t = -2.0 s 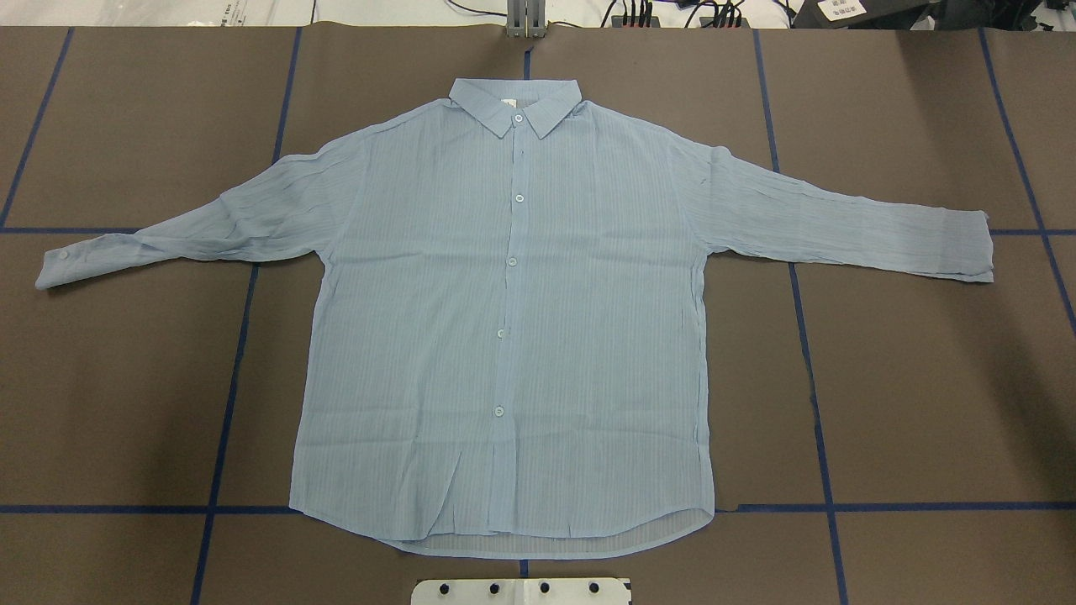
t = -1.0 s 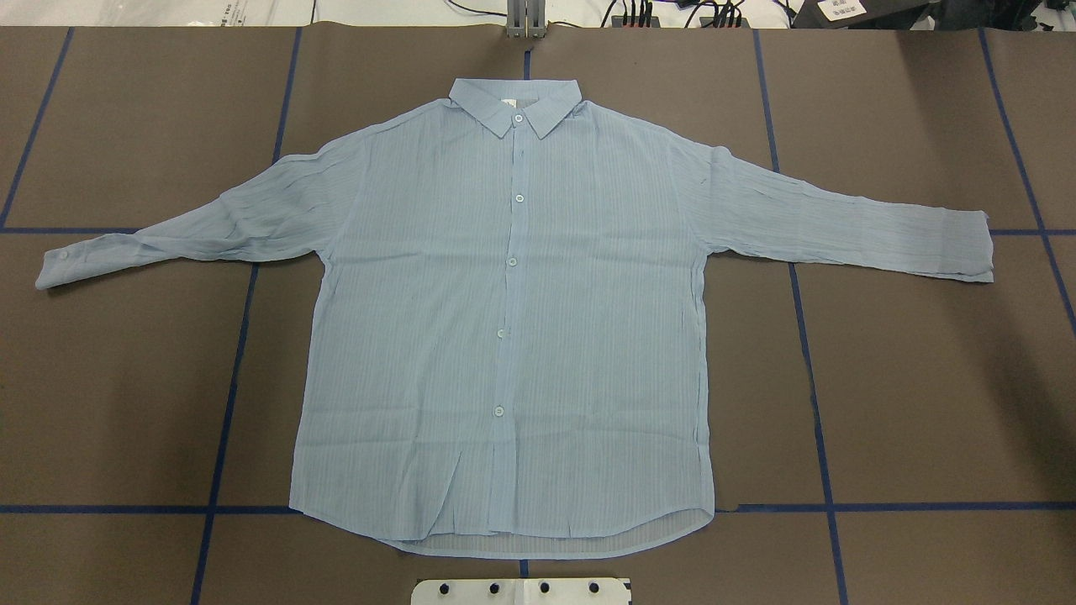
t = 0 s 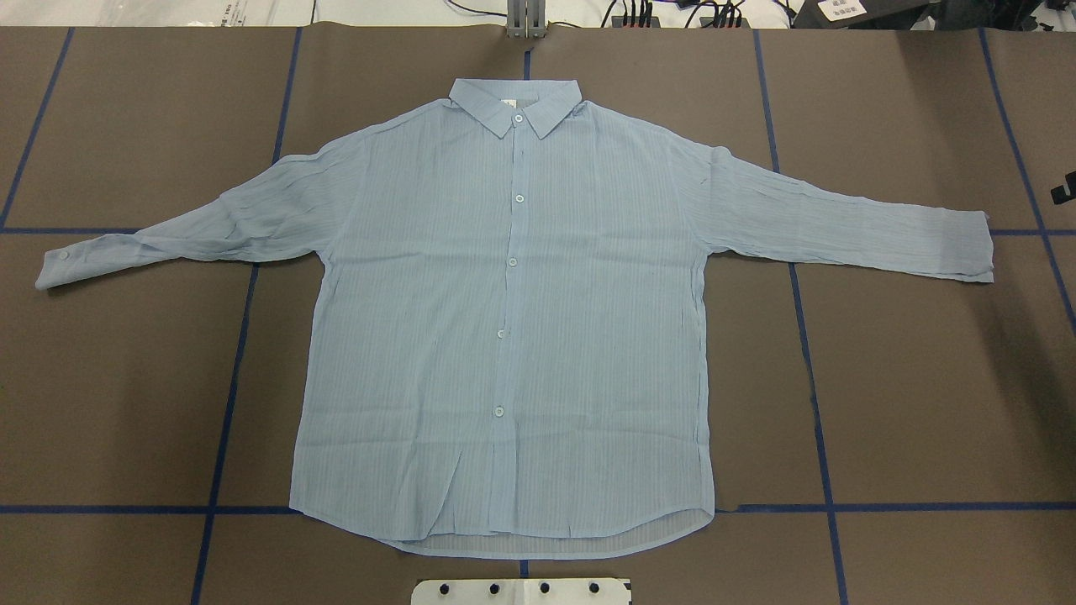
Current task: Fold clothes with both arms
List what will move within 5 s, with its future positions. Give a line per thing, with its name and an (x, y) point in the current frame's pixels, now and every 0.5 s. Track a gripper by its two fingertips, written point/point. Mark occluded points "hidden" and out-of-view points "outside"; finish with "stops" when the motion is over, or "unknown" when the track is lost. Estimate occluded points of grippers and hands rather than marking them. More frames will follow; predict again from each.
light blue button-up shirt: (514, 314) (514, 314) (514, 314) (514, 314) (514, 314) (514, 314) (514, 314) (514, 314) (510, 315) (497, 318) (488, 319)
robot's right gripper: (1054, 198)/outside (991, 190)/(1045, 189) (971, 191)/(1020, 198) (959, 204)/(1007, 211) (953, 220)/(1000, 226) (954, 224)/(990, 229) (959, 220)/(974, 222) (963, 200)/(964, 200) (874, 177)/(874, 177) (690, 156)/(690, 156) (524, 137)/(525, 137)

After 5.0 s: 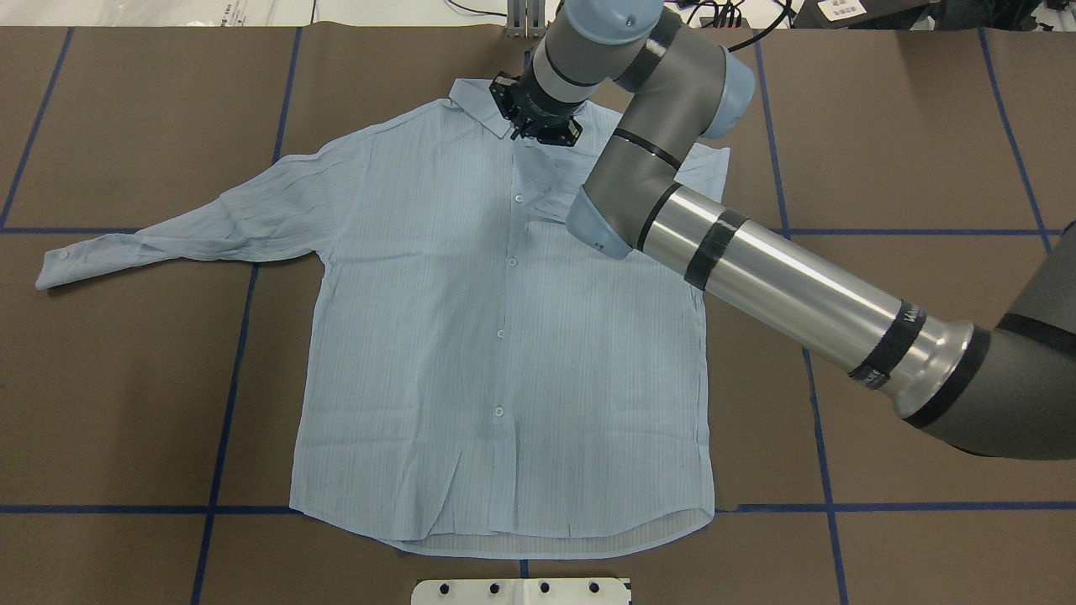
robot's left gripper: outside outside outside outside outside outside/(34, 231) (16, 237)/(61, 240) (24, 247)/(63, 250) (37, 254)/(65, 256) (58, 260)/(64, 260) (109, 237)/(109, 237)
robot's right gripper: (517, 137)/(517, 138) (468, 153)/(469, 154) (440, 172)/(448, 178) (394, 166)/(436, 197) (386, 162)/(439, 202) (402, 172)/(455, 211) (405, 176)/(457, 215) (401, 183)/(453, 221) (400, 185)/(452, 223) (401, 188)/(453, 225) (408, 191)/(460, 228)

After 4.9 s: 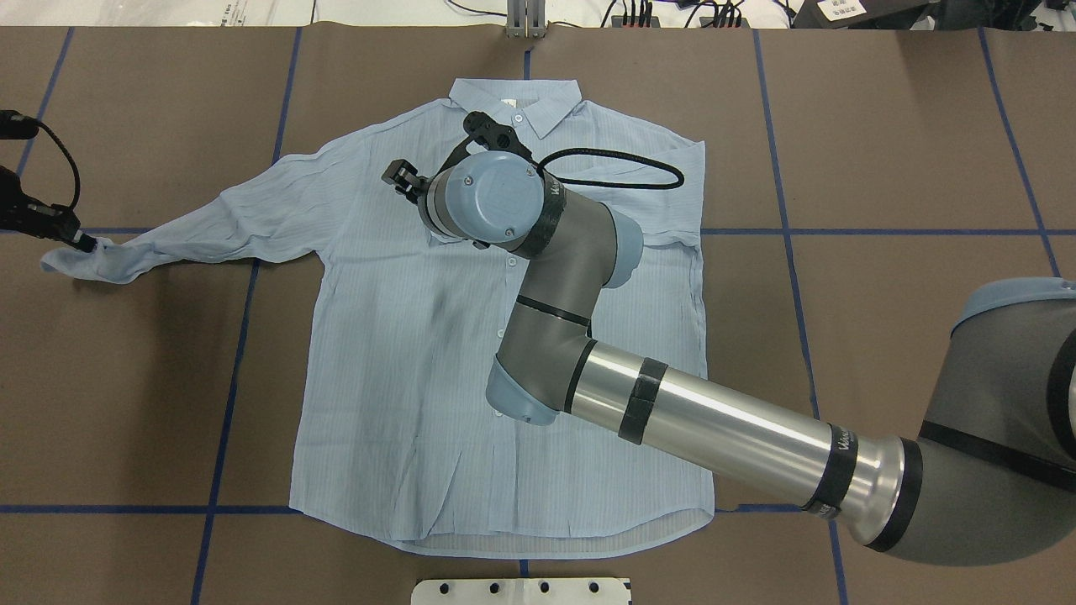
light blue button-up shirt: (484, 321) (495, 323) (504, 324) (510, 327) stops
robot's left gripper: (93, 246)/(93, 246) (250, 200)/(250, 200) (422, 180)/(422, 180) (547, 167)/(547, 167) (605, 172)/(606, 172) (611, 195)/(645, 191) (551, 234)/(607, 225) (454, 234)/(505, 227) (432, 234)/(483, 228) stops
robot's right gripper: (405, 190)/(457, 227) (445, 189)/(495, 227) (574, 160)/(623, 193) (655, 164)/(704, 193) (728, 171)/(776, 197) (740, 182)/(787, 207) (677, 226)/(725, 257) (633, 374)/(692, 407) (650, 458)/(709, 490) (669, 475)/(727, 505) (671, 500)/(723, 525)

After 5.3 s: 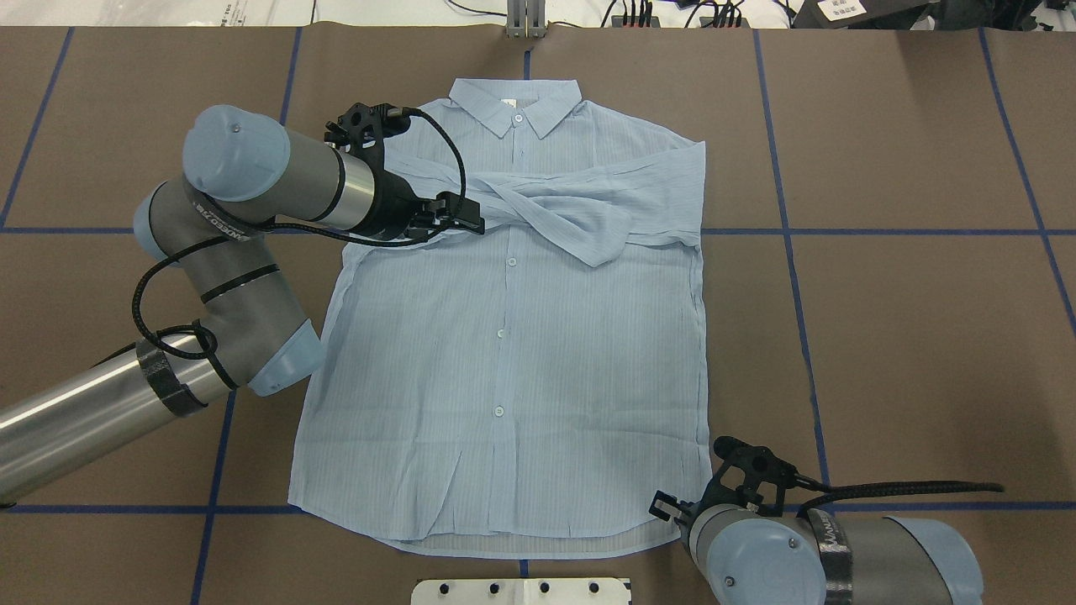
robot's left gripper: (431, 234)/(482, 228) (430, 234)/(482, 228) (421, 273)/(473, 259) (310, 406)/(363, 389) (285, 485)/(337, 467) (282, 500)/(330, 484) (282, 501)/(326, 486) (284, 501)/(323, 488) (301, 503)/(322, 496) (308, 502)/(308, 502) (301, 507)/(331, 496)
robot's right gripper: (678, 508)/(714, 525) (695, 512)/(696, 513) (693, 506)/(693, 506) (693, 495)/(693, 495) stops

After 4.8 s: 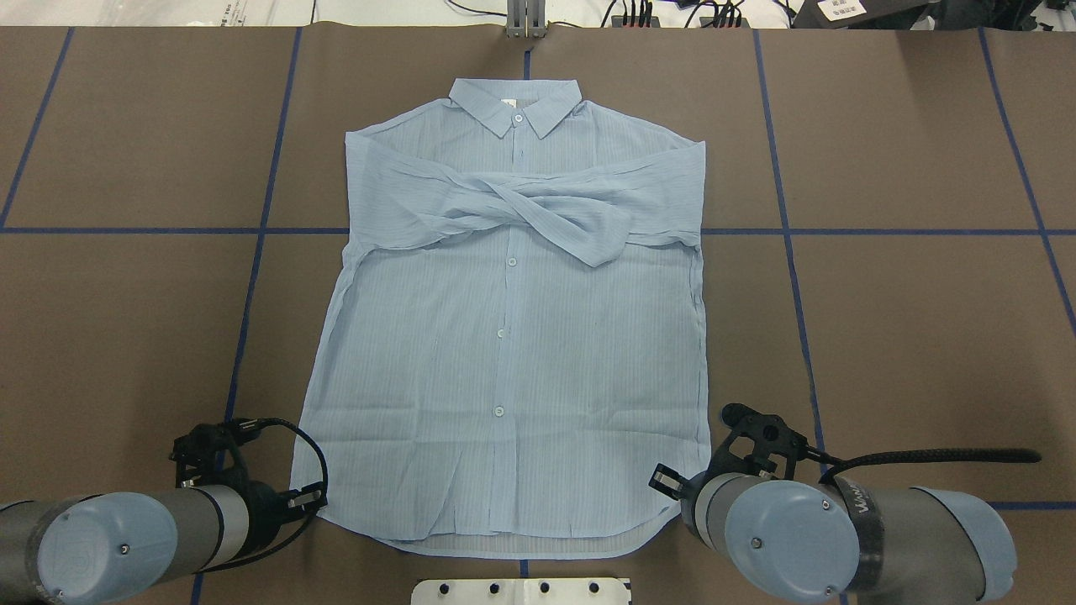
light blue button-up shirt: (513, 329) (513, 329) (513, 329) (513, 329) (515, 329) (517, 330) (525, 331) (524, 324) (524, 273) (527, 231) (526, 217)
robot's left gripper: (307, 504)/(316, 501) (297, 505)/(328, 495) (287, 503)/(318, 493) (289, 503)/(314, 495) (302, 497)/(302, 497) (313, 501)/(313, 501) (311, 505)/(312, 505) (320, 440)/(321, 440) (363, 286)/(364, 286) (348, 201)/(348, 201) (351, 155)/(351, 155)
robot's right gripper: (687, 494)/(687, 494) (688, 492)/(688, 493) (688, 492)/(688, 493) (689, 492)/(689, 492) (691, 492)/(691, 492) (695, 488)/(695, 488) (740, 491)/(740, 491) (734, 442)/(735, 442) (709, 299)/(709, 299) (726, 198)/(726, 198) (697, 153)/(697, 153)

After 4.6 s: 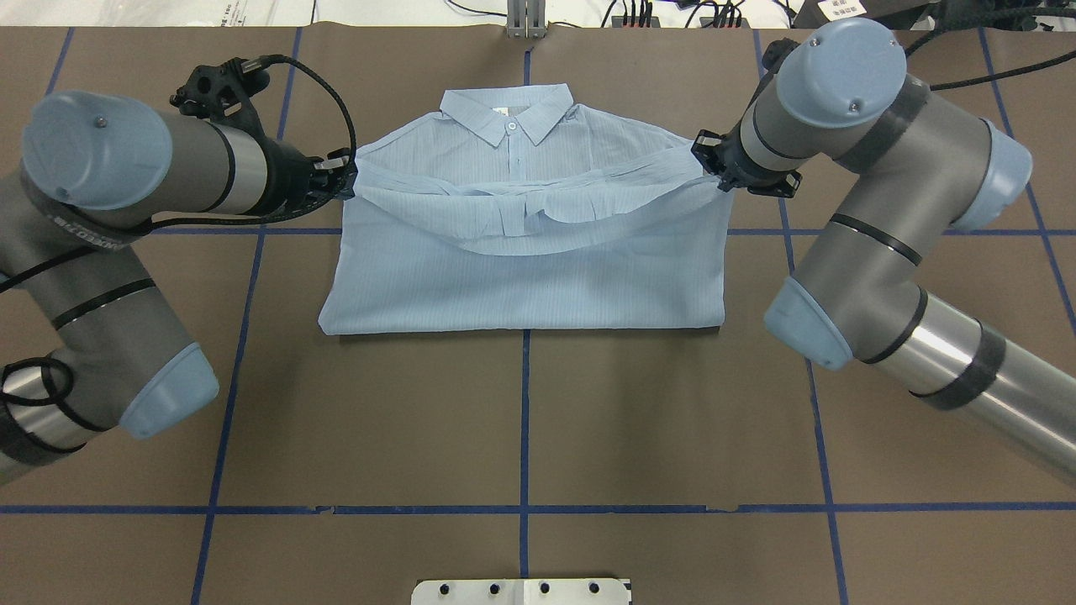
light blue button-up shirt: (528, 222) (525, 216) (523, 210) (523, 208) (523, 208) (523, 208) (523, 208) (523, 208) (523, 208) (521, 208) (540, 242)
robot's left gripper: (350, 189)/(350, 189) (345, 147)/(345, 146) (337, 129)/(337, 128) (330, 135)/(331, 135) (323, 134)/(347, 127) (324, 131)/(348, 124) (318, 133)/(344, 126) (316, 134)/(342, 127) (313, 135)/(339, 128) (310, 138)/(336, 131) (327, 133)/(353, 125)
robot's right gripper: (722, 184)/(722, 184) (692, 148)/(693, 148) (694, 133)/(694, 133) (689, 133)/(689, 133) (672, 122)/(699, 135) (690, 177)/(732, 210) (696, 270)/(735, 306) (689, 290)/(724, 320) (694, 284)/(716, 304) (703, 291)/(703, 291) (715, 368)/(716, 369)

